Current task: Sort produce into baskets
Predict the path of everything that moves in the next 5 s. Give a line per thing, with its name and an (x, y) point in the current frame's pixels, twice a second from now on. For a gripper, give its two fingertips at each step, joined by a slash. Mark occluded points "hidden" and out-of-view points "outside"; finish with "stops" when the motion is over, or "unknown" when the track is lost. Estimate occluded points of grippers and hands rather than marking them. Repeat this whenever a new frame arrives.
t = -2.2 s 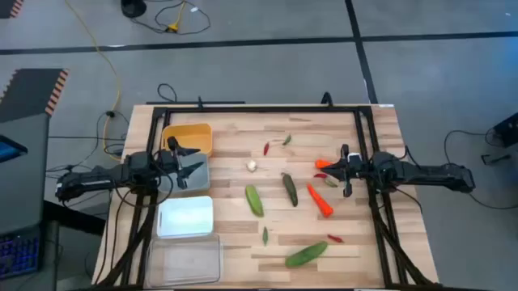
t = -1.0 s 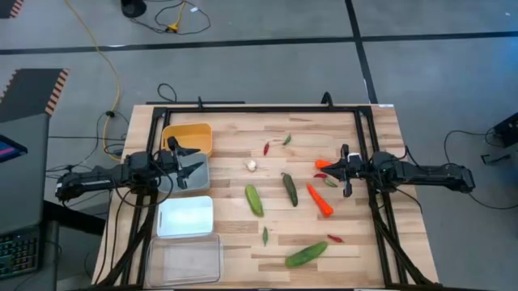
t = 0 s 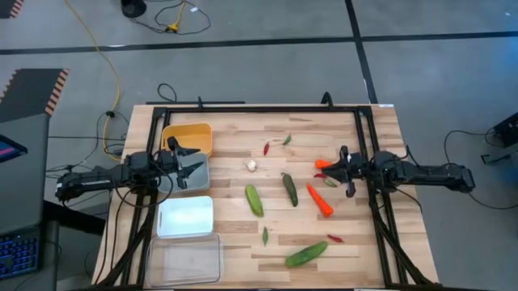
short orange carrot: (331, 166) (331, 166) (331, 166) (331, 166) (331, 166) (331, 166) (331, 166) (331, 166) (323, 159) (301, 143) (280, 127)
robot's right gripper: (322, 174)/(321, 171) (323, 173)/(322, 170) (323, 173)/(322, 169) (323, 168)/(322, 164) (322, 165)/(323, 153) (322, 160)/(327, 146) (319, 165)/(325, 151) (322, 171)/(327, 159) (323, 171)/(327, 162) (311, 161)/(313, 153) (270, 133)/(272, 125)

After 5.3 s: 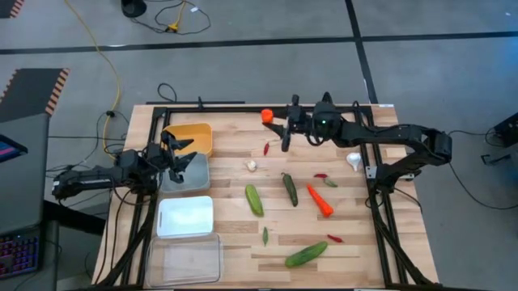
short orange carrot: (267, 117) (266, 121) (265, 125) (264, 130) (263, 136) (263, 137) (256, 135) (233, 134) (209, 136) (193, 138) (190, 138)
robot's left gripper: (195, 142)/(198, 153) (216, 142)/(219, 153) (244, 138)/(247, 150) (257, 133)/(260, 145) (262, 135)/(265, 148) (263, 140)/(264, 143) (255, 138)/(256, 142) (215, 137)/(216, 141) (191, 143)/(192, 147) stops
robot's right gripper: (263, 122)/(266, 113) (262, 121)/(265, 112) (261, 123)/(263, 113) (258, 137)/(260, 126) (258, 144)/(258, 133) (258, 144)/(258, 132) (267, 142)/(269, 128) (287, 153)/(289, 140) (286, 160)/(288, 147) (286, 166)/(288, 153) (304, 181)/(309, 171)

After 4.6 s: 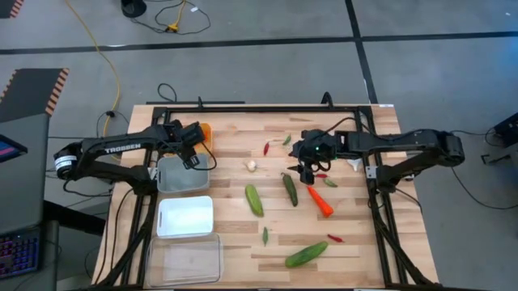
long orange carrot: (321, 201) (321, 201) (321, 201) (321, 201) (318, 192) (283, 168) (272, 156) (261, 143) (261, 142) (261, 141) (257, 139)
robot's left gripper: (187, 141)/(191, 149) (188, 141)/(192, 149) (188, 141)/(192, 149) (188, 141)/(192, 149) (190, 142)/(194, 151) (203, 135)/(207, 143) (234, 137)/(235, 147) (244, 140)/(245, 153) (263, 136)/(264, 153) (264, 140)/(264, 149) (259, 139)/(260, 147)
robot's right gripper: (289, 169)/(290, 157) (306, 184)/(312, 175) (309, 199)/(315, 189) (314, 198)/(319, 190) (309, 189)/(311, 186) (275, 166)/(276, 163) (258, 143)/(258, 138) (257, 140)/(258, 135) (257, 139)/(258, 133) (257, 139)/(258, 133) (257, 141)/(259, 128)

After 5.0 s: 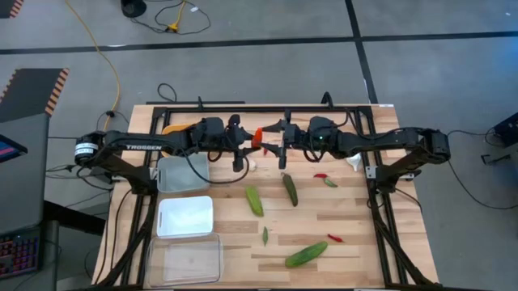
long orange carrot: (257, 139) (231, 136) (203, 139) (194, 145) (190, 148) stops
dark green cucumber: (290, 189) (290, 189) (290, 189) (290, 189) (290, 189) (290, 189) (282, 185) (270, 177) (259, 166) (256, 163) (256, 162)
robot's left gripper: (259, 139)/(260, 147) (228, 137)/(229, 143) (194, 143)/(196, 149) (182, 138)/(186, 147) (183, 138)/(188, 149) (184, 139)/(189, 150) (188, 139)/(192, 150) (229, 142)/(230, 154) (244, 151)/(244, 165) (255, 153)/(254, 167) (256, 154)/(256, 162)
robot's right gripper: (257, 141)/(259, 128) (263, 147)/(266, 134) (273, 159)/(278, 148) (282, 175)/(287, 165) (284, 189)/(289, 180) (288, 190)/(294, 181) (288, 187)/(291, 183) (267, 180)/(270, 172) (253, 168)/(255, 161) stops

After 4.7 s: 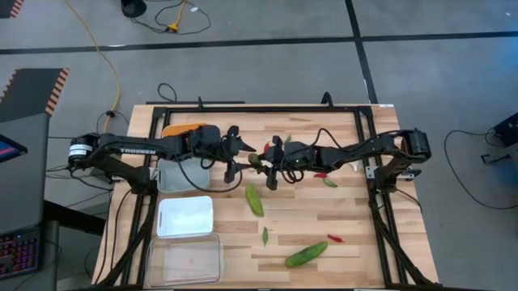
dark green cucumber: (256, 162) (256, 162) (248, 162) (219, 166) (183, 173) stops
robot's left gripper: (256, 152)/(255, 165) (256, 154)/(256, 161) (252, 153)/(252, 161) (219, 157)/(220, 164) (186, 164)/(187, 171) (183, 166)/(187, 177) (185, 168)/(189, 179) stops
robot's right gripper: (252, 166)/(253, 159) (252, 166)/(253, 159) (252, 169)/(255, 158) (256, 174)/(259, 162) (256, 187)/(258, 175) (256, 192)/(258, 180) (258, 199)/(261, 189) (259, 205)/(263, 195) (258, 198)/(264, 188) (251, 199)/(258, 190) (250, 199)/(257, 189)

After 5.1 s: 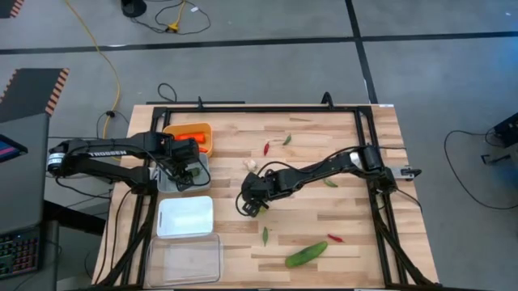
robot's left gripper: (188, 167)/(192, 179) (188, 167)/(192, 179) (191, 166)/(194, 178) (205, 167)/(207, 179) (230, 177)/(229, 189) (240, 188)/(239, 200) (241, 184)/(241, 197) (242, 181)/(241, 194) (253, 182)/(252, 196) (260, 193)/(257, 205) (259, 195)/(256, 205)
robot's right gripper: (250, 200)/(257, 190) (252, 203)/(257, 196) (250, 201)/(252, 197) (250, 201)/(252, 198) (250, 201)/(252, 198) (250, 200)/(251, 198) (250, 199)/(252, 196) (257, 194)/(259, 192) (278, 180)/(279, 177) (288, 176)/(290, 173) (296, 177)/(298, 174)

